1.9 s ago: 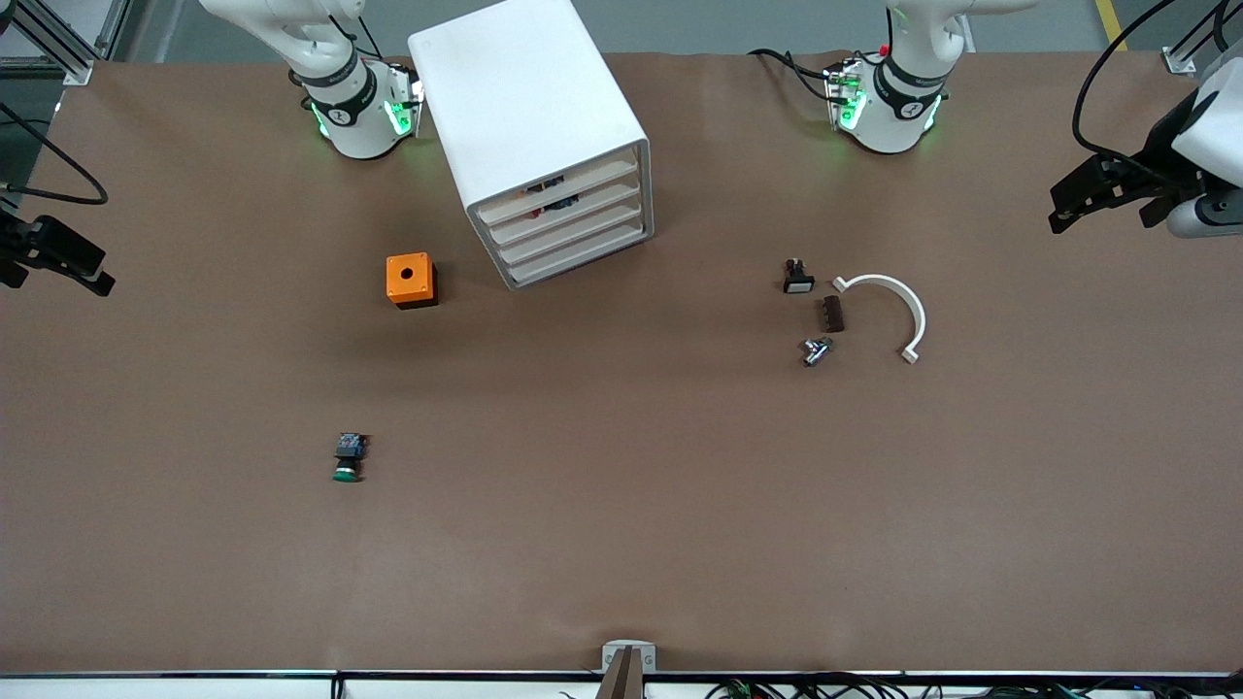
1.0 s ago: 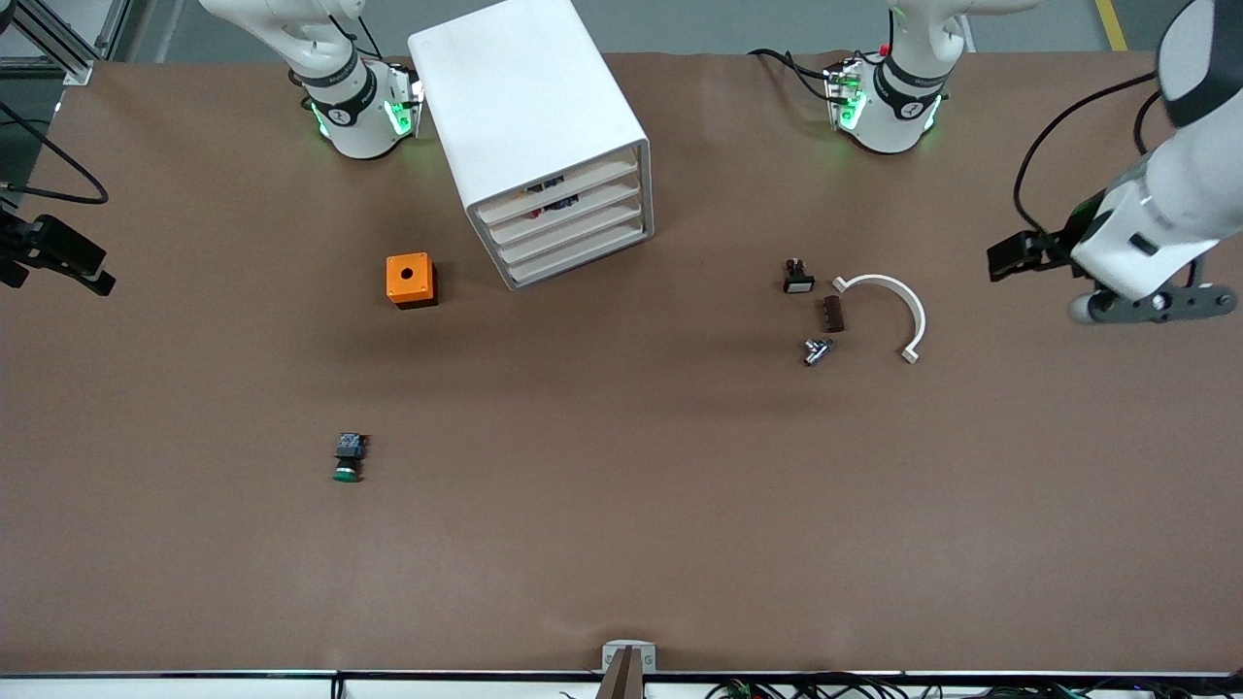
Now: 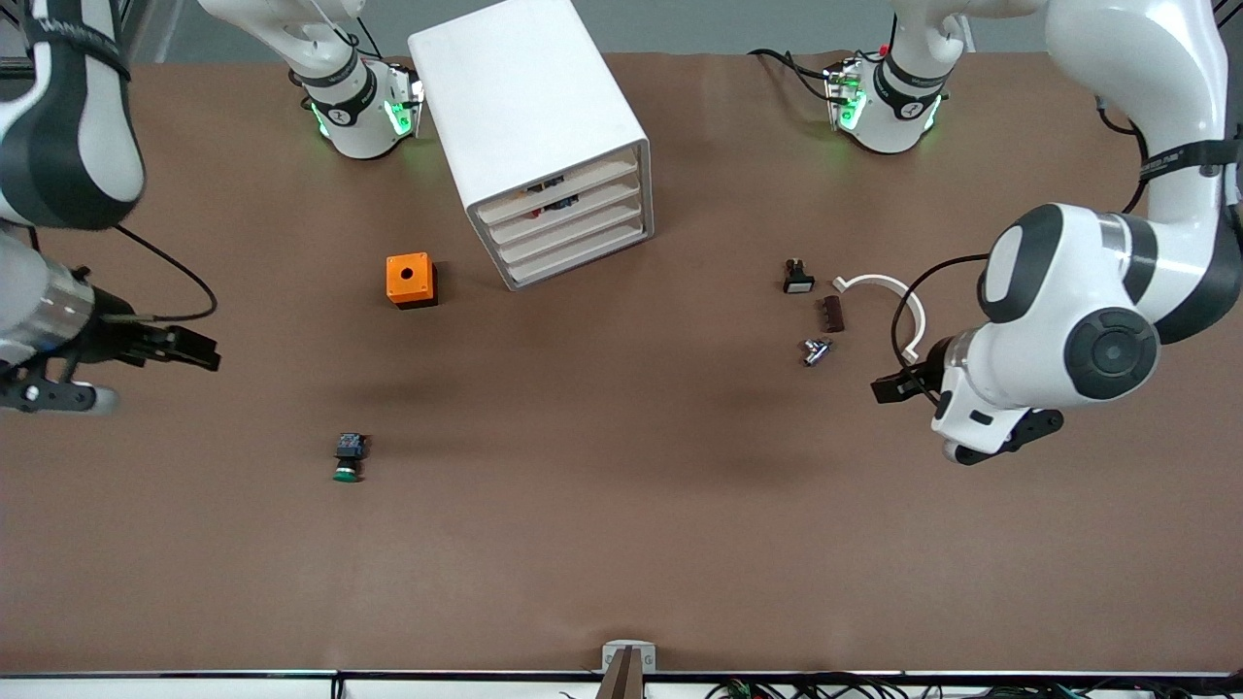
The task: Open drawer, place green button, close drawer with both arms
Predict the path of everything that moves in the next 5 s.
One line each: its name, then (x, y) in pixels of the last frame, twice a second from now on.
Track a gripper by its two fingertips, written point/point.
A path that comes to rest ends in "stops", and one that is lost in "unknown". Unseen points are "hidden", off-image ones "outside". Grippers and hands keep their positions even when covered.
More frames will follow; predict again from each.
green push button: (350, 456) (350, 456) (350, 456) (350, 456) (350, 456) (349, 459) (348, 462) (348, 459) (359, 446) (409, 402) (488, 339)
white drawer: (550, 186) (550, 186) (550, 186) (550, 186) (550, 186) (550, 186) (550, 186) (553, 193) (577, 236) (593, 267) (592, 272)
robot's left gripper: (881, 384)/(940, 359) (792, 377)/(829, 331) (730, 360)/(749, 306) (692, 339)/(696, 285) (642, 305)/(634, 264) (604, 265)/(596, 237) (587, 240)/(581, 218) (582, 228)/(581, 223) (609, 279)/(608, 274) (626, 308)/(626, 302) (664, 363)/(660, 328)
robot's right gripper: (149, 360)/(216, 364) (231, 404)/(287, 408) (300, 431)/(348, 437) (317, 438)/(364, 445) (331, 435)/(374, 441) (347, 437)/(369, 440) (345, 440)/(365, 444) (350, 435)/(369, 442) (363, 420)/(380, 431) (418, 377)/(434, 394) (504, 308)/(518, 328)

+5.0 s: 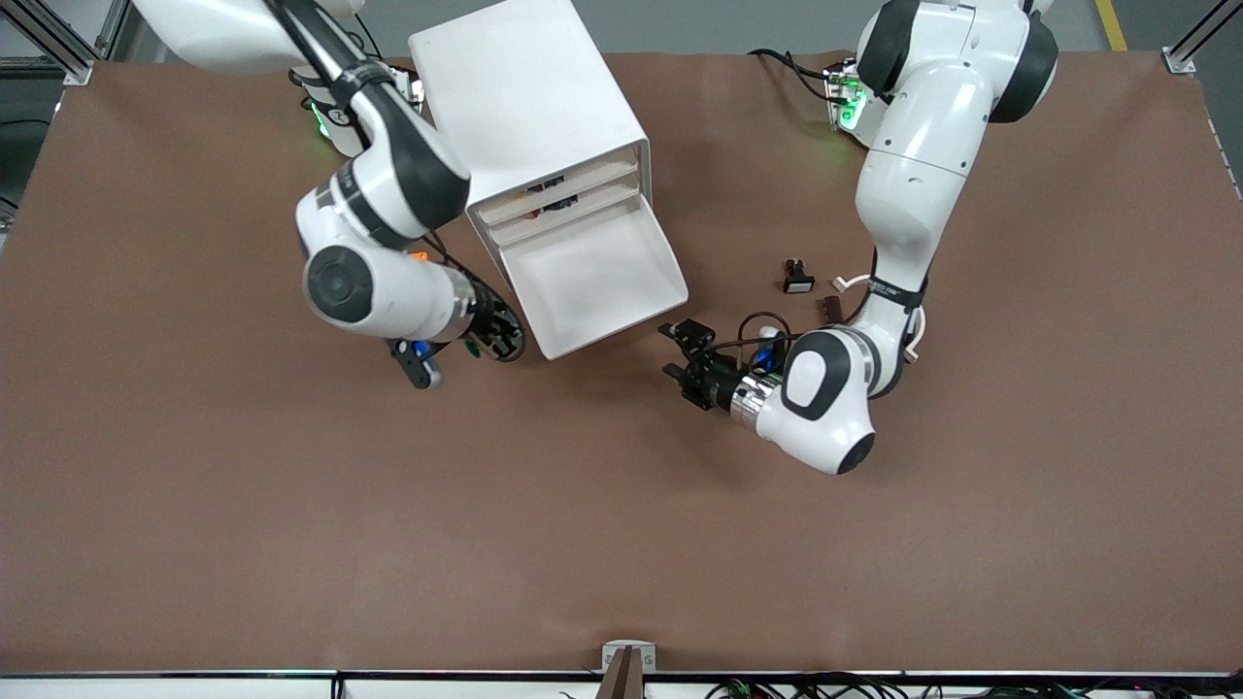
green push button: (488, 340) (549, 310) (576, 319) (590, 322) stops
robot's left gripper: (663, 362)/(659, 328) (739, 409)/(730, 359) (796, 424)/(795, 366) (822, 433)/(834, 376) (790, 434)/(812, 380) (756, 424)/(787, 376) (730, 417)/(767, 375) (691, 420)/(731, 383) (644, 387)/(691, 360) (604, 344)/(653, 323) (607, 356)/(655, 337)
robot's right gripper: (503, 309)/(517, 329) (564, 291)/(574, 311) (595, 305)/(603, 324) (607, 305)/(613, 325) (615, 297)/(626, 334) (575, 312)/(593, 361) (464, 318)/(499, 368) (284, 347)/(333, 381) (141, 349)/(202, 362) (58, 320)/(131, 327) (42, 307)/(117, 313)

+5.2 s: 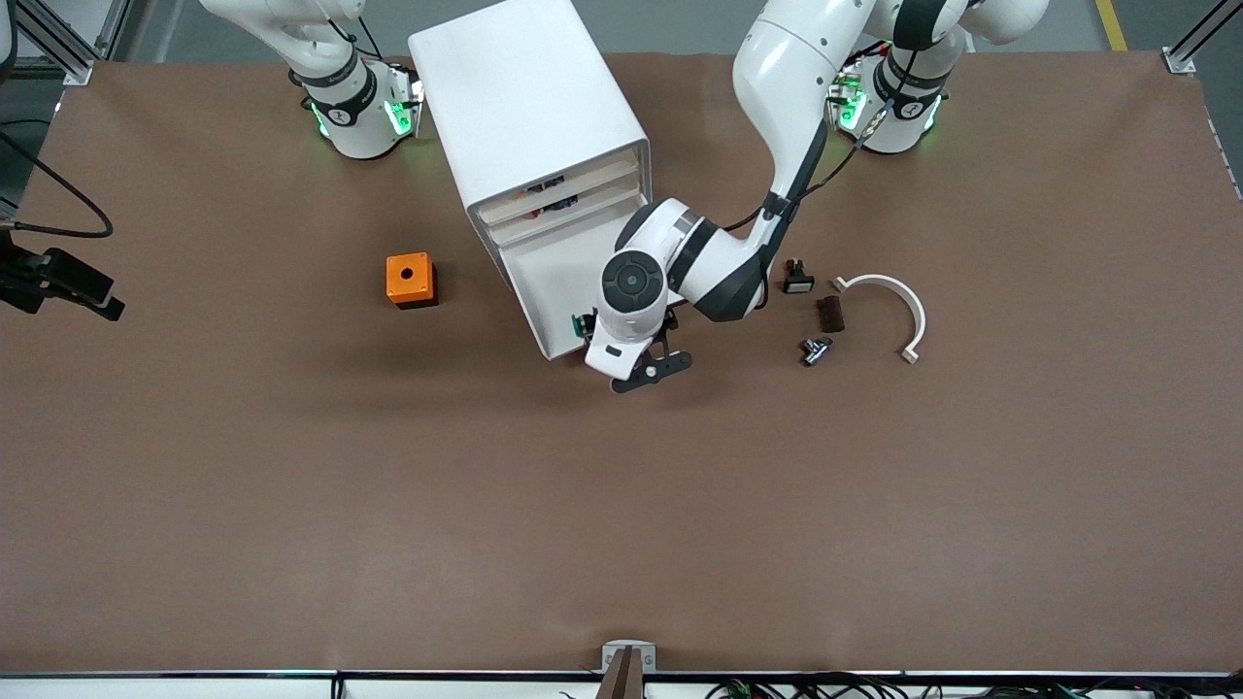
green push button: (596, 320) (586, 304) (576, 283) (566, 260) (555, 237) stops
white drawer: (592, 272) (583, 254) (572, 233) (562, 212) (551, 190) stops
robot's left gripper: (605, 351)/(652, 333) (593, 336)/(638, 315) (569, 287)/(614, 268) (549, 256)/(593, 236) (556, 276)/(599, 254) (687, 401)/(731, 368) (840, 447)/(885, 405) (1001, 391)/(1060, 353) (1105, 287)/(1183, 263) (1097, 227)/(1177, 209) (1080, 211)/(1159, 194)

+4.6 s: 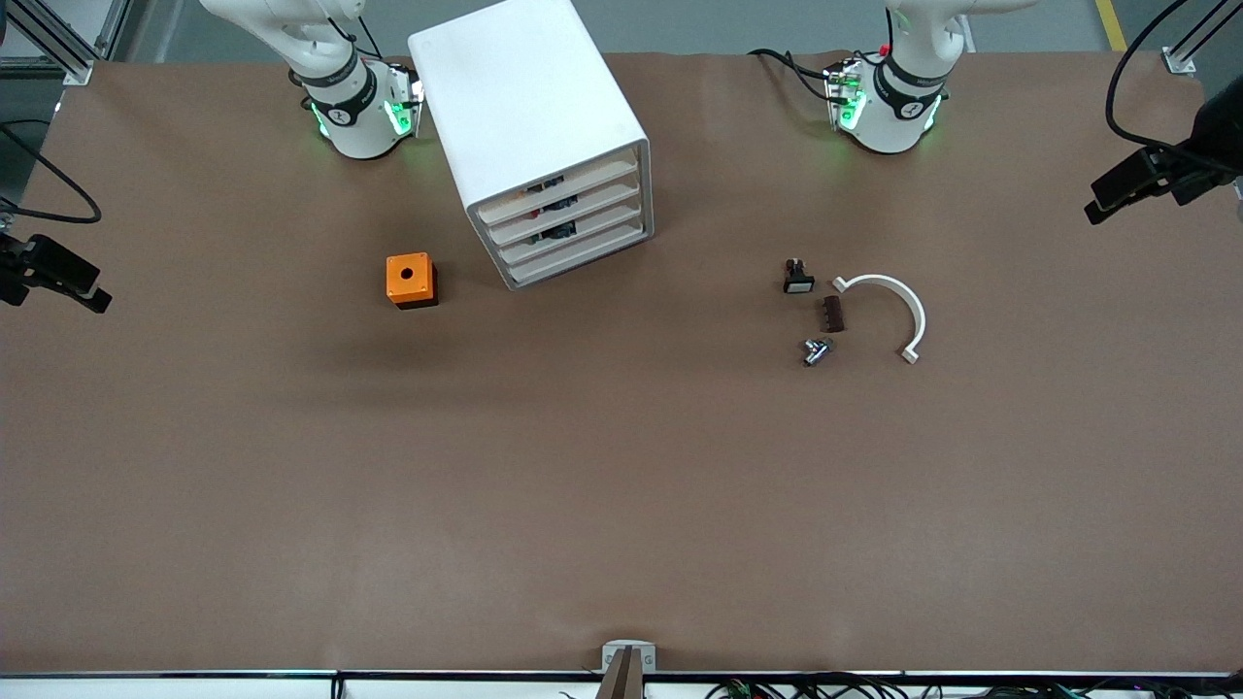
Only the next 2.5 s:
robot's left gripper: (1092, 218)/(1170, 200) (1079, 212)/(1158, 195) (1071, 212)/(1150, 195) (1039, 206)/(1119, 193) (1040, 206)/(1121, 196) (1046, 210)/(1128, 200)

